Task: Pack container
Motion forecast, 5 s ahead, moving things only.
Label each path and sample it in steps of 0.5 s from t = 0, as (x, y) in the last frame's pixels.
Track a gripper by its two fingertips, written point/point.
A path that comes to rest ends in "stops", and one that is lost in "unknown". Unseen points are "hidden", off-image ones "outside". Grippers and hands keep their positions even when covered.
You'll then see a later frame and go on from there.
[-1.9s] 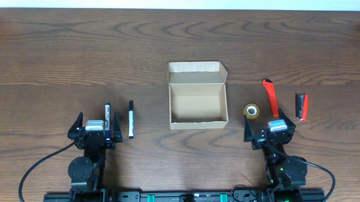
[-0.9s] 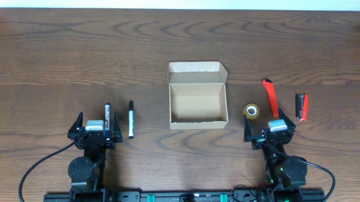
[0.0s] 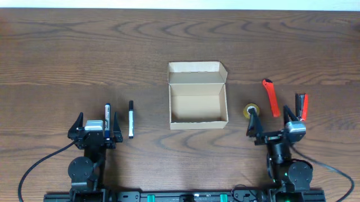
robot's right gripper: (255, 108)/(284, 107) (269, 91)/(300, 95) (262, 89)/(290, 94) (241, 102)/(268, 100) (235, 116)/(259, 116) (232, 113)/(256, 114) (231, 107)/(254, 109) (231, 104)/(254, 106) (229, 105)/(252, 107) stops

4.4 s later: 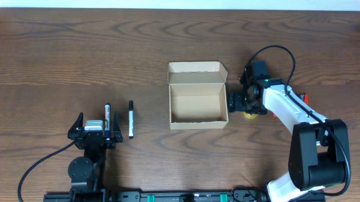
yellow tape roll: (251, 111) (251, 111) (251, 111) (248, 109) (244, 108) hidden (203, 106) (200, 108) (196, 110) stops
robot's right gripper: (230, 107)/(251, 109) (230, 107)/(251, 109) (230, 111)/(251, 113) (238, 108)/(242, 109) (240, 103)/(240, 103) (231, 65)/(231, 65) (203, 110)/(203, 110) (196, 108)/(196, 108) (196, 115)/(196, 111) (197, 101)/(204, 79) (271, 73)/(303, 66)

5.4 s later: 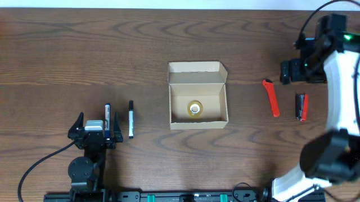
red utility knife: (271, 98) (271, 98) (271, 98) (271, 98) (271, 98) (267, 96) (264, 81) (241, 88) (218, 94) (203, 98) (202, 100)
robot's right gripper: (281, 81)/(309, 80) (271, 92)/(293, 91) (269, 96)/(289, 94) (266, 100)/(284, 98) (268, 100)/(277, 98) (270, 99)/(271, 99) (265, 79)/(265, 79) (221, 82)/(221, 82) (203, 100)/(203, 100) (204, 96)/(204, 95) (200, 96)/(200, 96)

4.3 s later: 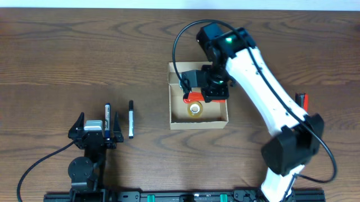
red utility knife: (204, 98) (202, 99) (200, 101) stops
robot's right gripper: (206, 97)/(206, 97) (202, 98)/(202, 97) (200, 100)/(199, 100) (200, 106)/(199, 100) (198, 87)/(197, 77) (246, 38)/(276, 28) (334, 67)/outside (308, 81)/(334, 90) (286, 93)/(304, 96) (291, 89)/(313, 93) (302, 96)/(324, 102)

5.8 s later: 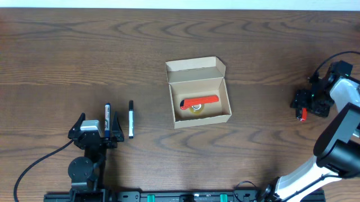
red and black stapler: (301, 107) (301, 107) (301, 107) (272, 96) (225, 76) (212, 78) (207, 85) (203, 92) (203, 96) (203, 94) (203, 90)
robot's right gripper: (292, 105)/(311, 111) (294, 108)/(305, 112) (298, 109)/(301, 110) (281, 77)/(284, 77) (223, 72)/(224, 69) (197, 90)/(196, 87) (205, 91)/(205, 88) (206, 94)/(205, 91) (206, 103)/(205, 100) (205, 104)/(204, 92) (207, 83)/(209, 66)

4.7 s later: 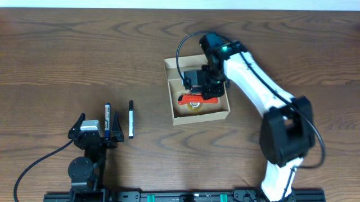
blue-capped marker: (107, 122) (107, 122) (107, 122) (107, 122) (107, 122) (107, 122) (107, 122) (107, 122) (107, 122) (114, 115) (129, 83)
robot's left gripper: (85, 115)/(115, 113) (90, 124)/(117, 119) (68, 94)/(102, 86) (79, 94)/(103, 93) (95, 117)/(115, 116) (97, 126)/(120, 124) (96, 129)/(119, 125) (98, 127)/(117, 124) (101, 127)/(116, 124) (112, 126)/(113, 126) (119, 83)/(120, 83)
robot's right gripper: (205, 96)/(204, 83) (218, 68)/(229, 47) (288, 40)/(324, 31) (342, 48)/outside (337, 53)/outside (334, 58)/outside stops

